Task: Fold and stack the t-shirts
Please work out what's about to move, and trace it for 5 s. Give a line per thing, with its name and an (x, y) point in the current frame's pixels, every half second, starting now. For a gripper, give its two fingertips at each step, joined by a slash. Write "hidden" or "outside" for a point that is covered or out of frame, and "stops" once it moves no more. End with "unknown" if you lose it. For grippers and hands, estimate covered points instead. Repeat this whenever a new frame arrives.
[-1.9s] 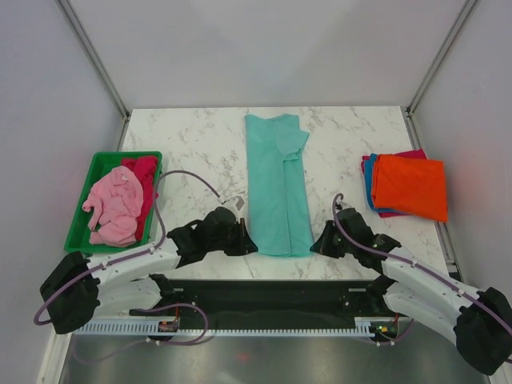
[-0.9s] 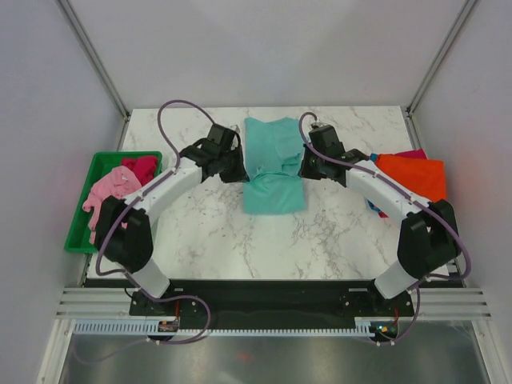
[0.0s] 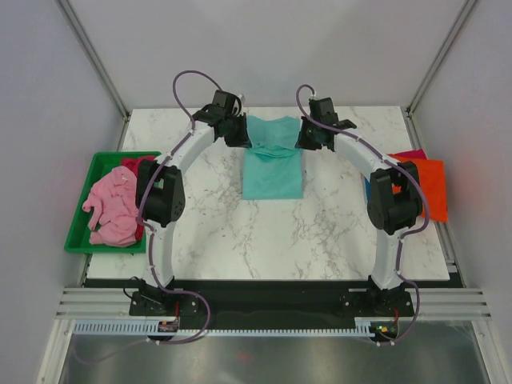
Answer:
teal t-shirt: (273, 158) (273, 158) (272, 157) (272, 157) (272, 157) (272, 157) (272, 157) (268, 177) (266, 195) (266, 199) (267, 192)
robot's left gripper: (251, 146)/(251, 146) (250, 151)/(250, 151) (231, 121)/(247, 114) (220, 185)/(238, 178) (224, 201)/(240, 193) (236, 194)/(247, 188) (246, 194)/(246, 194) (255, 199)/(255, 199) (238, 220)/(238, 220) (236, 209)/(236, 209) (233, 183)/(233, 183)
robot's right gripper: (298, 146)/(298, 146) (297, 154)/(297, 154) (296, 112)/(316, 119) (289, 183)/(309, 190) (290, 192)/(299, 195) (294, 195)/(296, 196) (298, 194)/(298, 194) (303, 197)/(303, 197) (305, 210)/(305, 210) (300, 197)/(300, 197) (292, 172)/(292, 172)

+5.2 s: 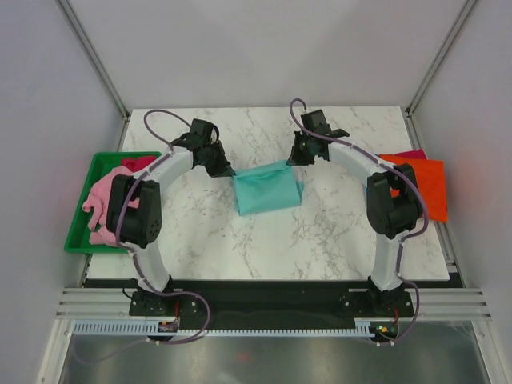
teal t-shirt: (268, 188) (261, 176) (261, 175) (261, 175) (262, 176) (263, 176) (263, 176) (266, 177) (284, 184) (301, 190) (337, 201)
robot's left gripper: (234, 174)/(234, 174) (228, 165)/(232, 162) (221, 128)/(236, 120) (248, 188)/(259, 185) (245, 202)/(254, 199) (234, 170)/(250, 167) (200, 208)/(219, 209) (191, 211)/(211, 211) stops
robot's right gripper: (289, 163)/(289, 163) (278, 152)/(292, 157) (282, 126)/(299, 133) (270, 176)/(273, 178) (276, 193)/(279, 195) (274, 160)/(288, 163) (287, 151)/(306, 154) (273, 154)/(290, 156) (274, 161)/(274, 161) (296, 171)/(296, 171) (343, 176)/(343, 176)

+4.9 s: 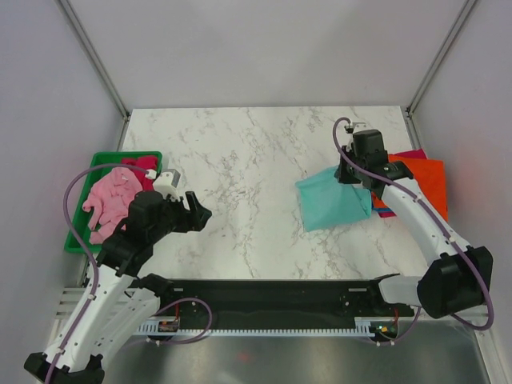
teal t-shirt: (333, 200) (364, 198) (388, 184) (400, 179) (404, 182) (403, 185) (406, 182) stops
robot's right gripper: (338, 174)/(338, 174) (372, 174)/(372, 174) (395, 152)/(395, 152) (410, 153)/(410, 153) (420, 157)/(420, 157) (420, 166)/(420, 166) (409, 169)/(427, 174) (429, 149)/(457, 161) (402, 161)/(406, 163) (424, 177)/(428, 181) (435, 144)/(457, 161)

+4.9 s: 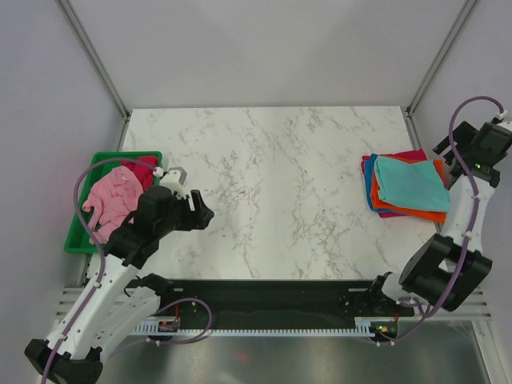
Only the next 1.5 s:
robot's right gripper: (441, 146)/(464, 164) (385, 185)/(401, 198) (390, 164)/(414, 178) (327, 155)/(350, 156)

